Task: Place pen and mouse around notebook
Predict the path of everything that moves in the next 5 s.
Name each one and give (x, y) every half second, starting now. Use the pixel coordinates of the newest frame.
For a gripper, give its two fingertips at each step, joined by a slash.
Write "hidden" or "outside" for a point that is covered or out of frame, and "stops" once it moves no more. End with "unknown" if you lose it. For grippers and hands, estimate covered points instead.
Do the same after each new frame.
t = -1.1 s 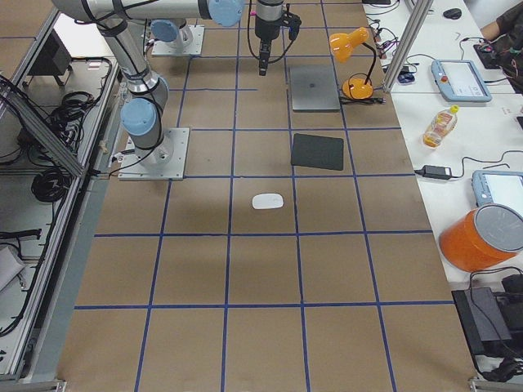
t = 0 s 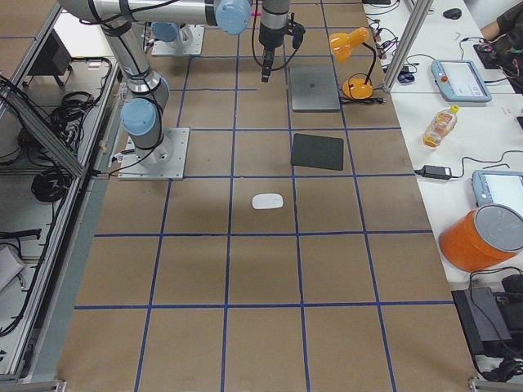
white computer mouse: (267, 201) (267, 201) (267, 201) (267, 201) (267, 201) (267, 201) (267, 201) (267, 201) (267, 202) (272, 199) (288, 187)
pink pen: (261, 13) (261, 13) (261, 13) (261, 13) (261, 13) (261, 13) (261, 13) (264, 15) (266, 33) (266, 57) (263, 76)
right gripper: (265, 82)/(266, 74) (279, 127)/(281, 118) (291, 170)/(294, 159) (286, 186)/(288, 175) (281, 203)/(282, 191) (277, 211)/(278, 197) (274, 213)/(275, 198) (272, 212)/(274, 199) (271, 212)/(274, 200) (276, 208)/(278, 197) (291, 196)/(293, 184)
left gripper: outside outside outside outside (265, 15)/(265, 10) (265, 15)/(265, 11) (266, 16)/(266, 12) (270, 18)/(269, 13) (272, 34)/(269, 30) (271, 56)/(267, 54) (266, 74)/(262, 73)

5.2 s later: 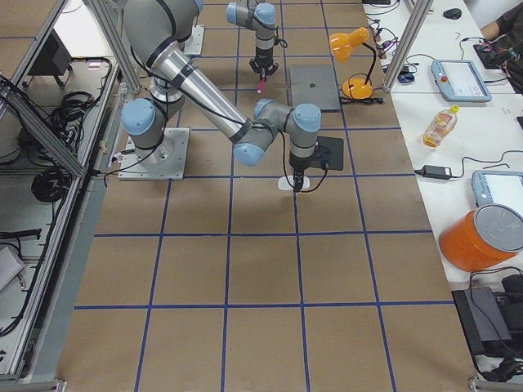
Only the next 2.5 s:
white computer mouse: (293, 183) (314, 163) (317, 157) (320, 152) (322, 147) (322, 147)
right gripper: (297, 191)/(299, 180) (316, 172)/(318, 160) (320, 165)/(322, 153) (323, 159)/(325, 148) (326, 153)/(327, 143) (314, 125)/(316, 115)
left gripper: (265, 80)/(261, 79) (267, 86)/(262, 85) (267, 66)/(264, 64) (268, 44)/(266, 41) (268, 22)/(268, 18) (268, 11)/(268, 6)

